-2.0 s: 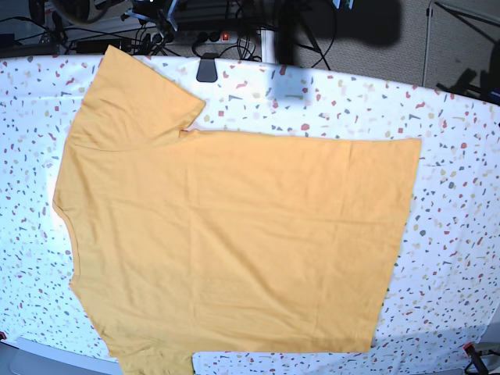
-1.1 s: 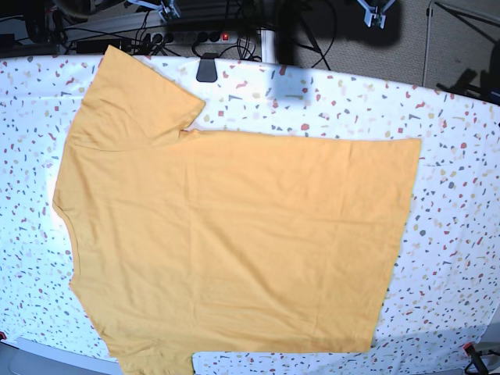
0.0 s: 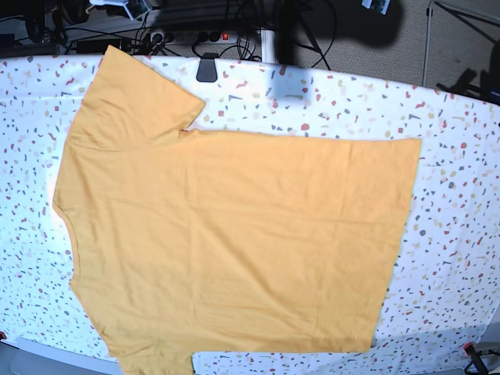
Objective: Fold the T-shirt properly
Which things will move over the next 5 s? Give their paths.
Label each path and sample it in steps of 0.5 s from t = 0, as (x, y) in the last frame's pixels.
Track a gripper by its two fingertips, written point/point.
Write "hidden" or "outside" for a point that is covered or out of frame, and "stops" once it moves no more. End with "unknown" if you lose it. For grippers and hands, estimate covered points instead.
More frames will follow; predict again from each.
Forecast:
robot's left gripper: (357, 2)/outside (357, 15)/(341, 9) (366, 36)/(350, 26) (390, 101)/(375, 88) (399, 152)/(389, 136) (402, 158)/(396, 139) (403, 160)/(401, 153) (402, 156)/(402, 155) stops
robot's right gripper: (172, 5)/(151, 19) (162, 26)/(143, 44) (159, 47)/(142, 69) (144, 61)/(129, 82) (103, 82)/(86, 100) (97, 85)/(80, 102) (96, 87)/(78, 104) (124, 51)/(109, 72) (131, 30)/(118, 51) (127, 45)/(113, 65) (135, 39)/(122, 60)

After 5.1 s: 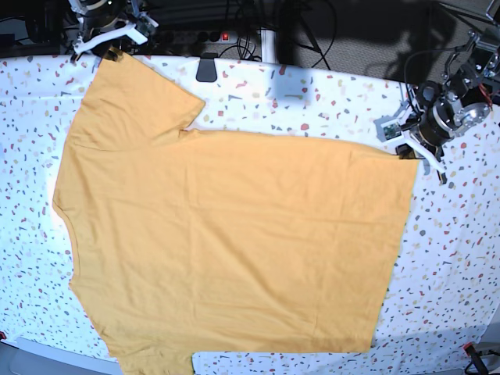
orange T-shirt: (219, 230) (219, 230) (219, 231) (220, 233) (220, 234) (221, 238) (221, 242) (219, 251) (220, 267) (225, 277) (227, 279)
robot's left gripper: (402, 160)/(402, 159) (402, 160)/(402, 159) (402, 160)/(402, 159) (402, 160)/(402, 159) (399, 159)/(399, 157) (401, 171)/(400, 170) (393, 190)/(393, 189) (376, 217)/(375, 216) (390, 262)/(389, 261) (398, 263)/(397, 262) (390, 258)/(389, 257)
robot's right gripper: (133, 35)/(120, 56) (127, 40)/(114, 60) (122, 53)/(121, 54) (123, 72)/(123, 73) (109, 80)/(108, 80) (110, 127)/(109, 128) (108, 166)/(107, 167) (119, 203)/(118, 204) (113, 257)/(112, 258) (113, 293)/(112, 293) (108, 297)/(108, 297)

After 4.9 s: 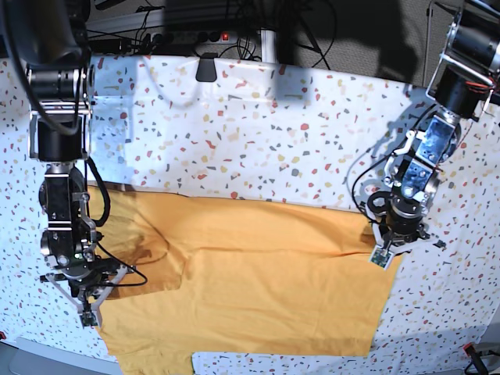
orange T-shirt: (227, 279) (227, 279) (227, 280) (227, 280) (227, 280) (227, 280) (227, 280) (227, 280) (227, 280) (227, 274) (227, 267)
robot's left gripper: (392, 256)/(391, 256) (392, 262)/(391, 261) (393, 260)/(392, 259) (393, 260)/(392, 259) (395, 262)/(394, 261) (405, 277)/(390, 269) (381, 259)/(364, 255) (375, 250)/(358, 248) (375, 231)/(359, 230) (368, 215)/(355, 213) (375, 201)/(362, 199)
robot's right gripper: (107, 298)/(106, 298) (107, 315)/(106, 315) (107, 312)/(106, 313) (117, 315)/(97, 318) (116, 314)/(97, 317) (117, 309)/(98, 311) (134, 256)/(116, 259) (143, 248)/(126, 250) (139, 238)/(122, 239) (146, 218)/(129, 221) (148, 199)/(131, 202)

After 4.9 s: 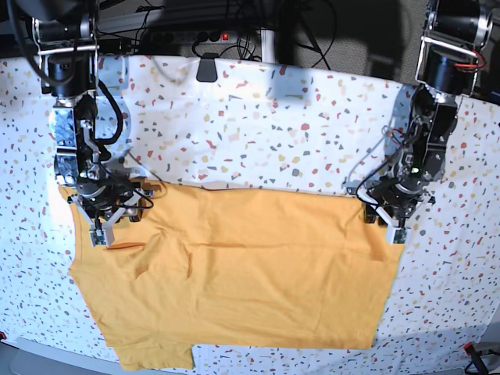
orange T-shirt: (227, 270) (228, 255) (225, 236) (222, 216) (221, 200) (218, 184) (213, 171) stops
robot's left gripper: (374, 204)/(362, 202) (377, 190)/(364, 187) (375, 170)/(362, 168) (372, 140)/(359, 137) (372, 116)/(358, 112) (369, 93)/(355, 89) (367, 84)/(352, 80) (366, 84)/(351, 80) (364, 83)/(350, 78) (387, 91)/(373, 86) (411, 123)/(397, 118)
robot's right gripper: (148, 200)/(132, 203) (153, 182)/(135, 186) (125, 159)/(108, 163) (124, 130)/(107, 136) (128, 107)/(111, 113) (123, 84)/(105, 91) (105, 86)/(87, 92) (104, 106)/(86, 112) (102, 110)/(84, 116) stops

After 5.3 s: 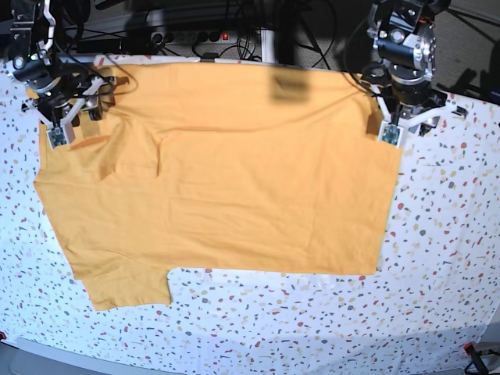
robot's left gripper: (420, 135)/(405, 130) (425, 198)/(410, 194) (428, 278)/(411, 274) (441, 343)/(423, 341) outside/(415, 373) outside (403, 324)/(391, 324) (401, 281)/(385, 283) (391, 253)/(377, 257) (364, 257)/(349, 260) (357, 261)/(355, 261)
robot's right gripper: (103, 122)/(84, 129) (97, 174)/(76, 180) (91, 237)/(70, 241) (79, 295)/(57, 298) (73, 316)/(51, 317) (75, 310)/(53, 312) (123, 293)/(103, 300) (133, 284)/(112, 292) (140, 271)/(120, 280) stops

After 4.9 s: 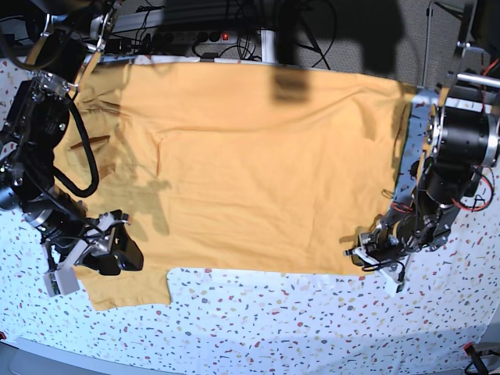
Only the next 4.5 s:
robot's right gripper: (140, 271)/(120, 280) (126, 274)/(105, 281) (78, 294)/(55, 292) (78, 255)/(57, 249) (82, 250)/(60, 245) (81, 236)/(60, 232) (74, 231)/(69, 230) (66, 244)/(57, 242) (39, 240)/(20, 235) (50, 225)/(26, 216)

